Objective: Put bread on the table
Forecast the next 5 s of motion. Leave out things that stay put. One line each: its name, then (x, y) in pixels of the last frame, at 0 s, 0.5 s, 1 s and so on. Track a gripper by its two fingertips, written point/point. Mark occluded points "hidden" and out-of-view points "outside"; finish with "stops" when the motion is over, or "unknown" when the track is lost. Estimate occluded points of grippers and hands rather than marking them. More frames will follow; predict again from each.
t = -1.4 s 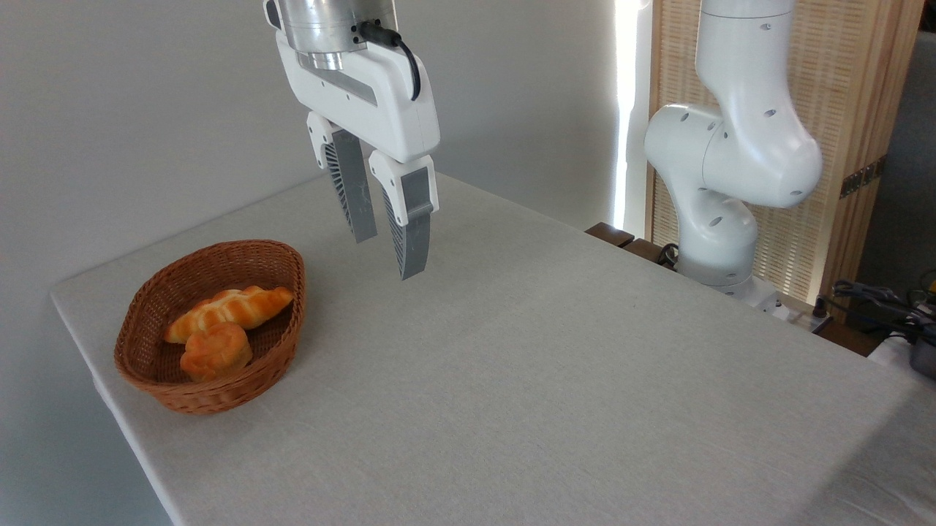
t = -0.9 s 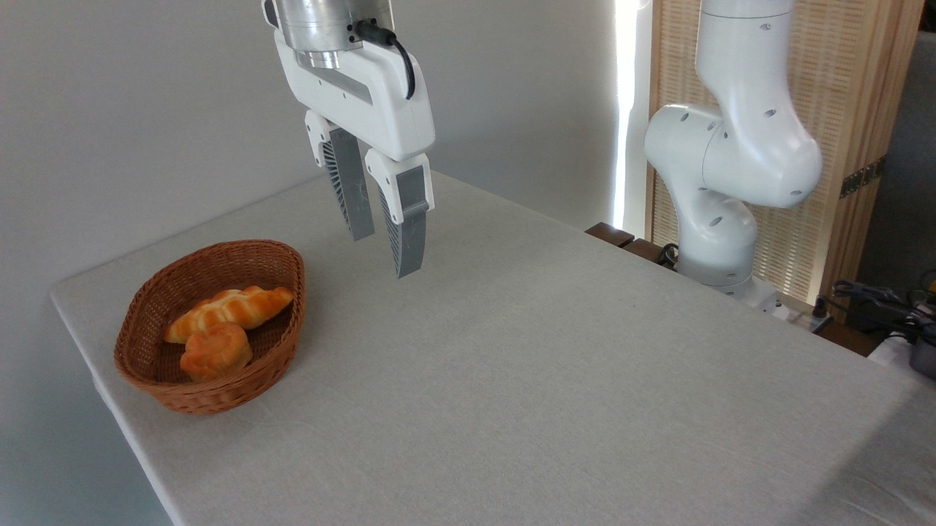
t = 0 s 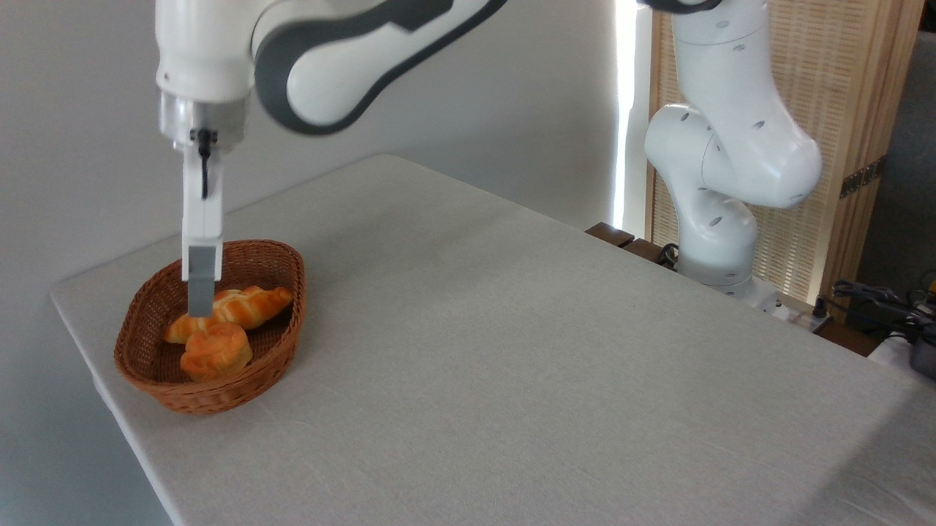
round orange bread bun: (216, 352) (216, 352) (216, 351) (216, 351) (214, 348) (200, 305) (352, 278) (377, 343) (387, 374) (390, 386) (390, 386)
robot gripper: (200, 316)/(206, 278) (209, 359)/(214, 314) (214, 370)/(216, 333) (212, 374)/(215, 345) (211, 359)/(214, 340) (202, 313)/(200, 295) (344, 286)/(355, 266) (366, 355)/(379, 330) (357, 362)/(374, 318) (375, 328)/(360, 278) (396, 298)/(354, 255)

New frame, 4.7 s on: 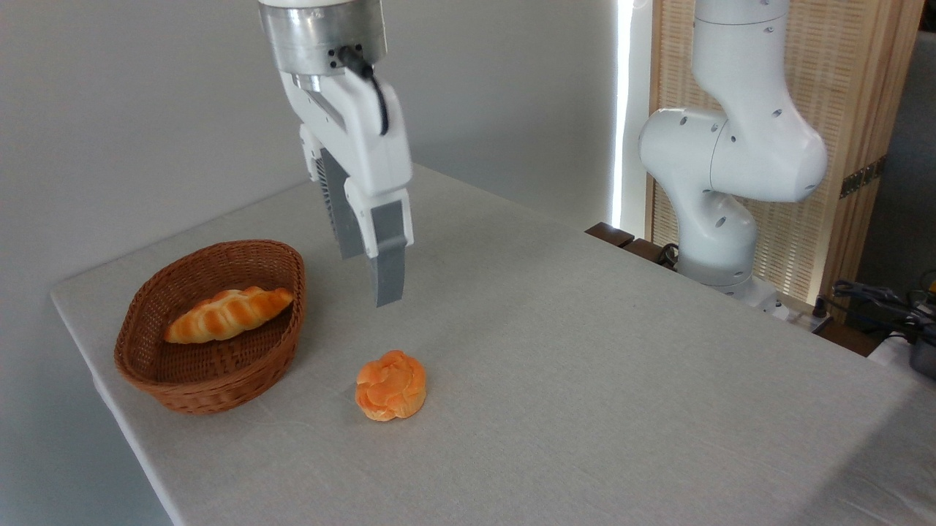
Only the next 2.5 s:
robot gripper: (389, 304)/(352, 256) (401, 294)/(355, 254) (412, 283)/(358, 253) stops

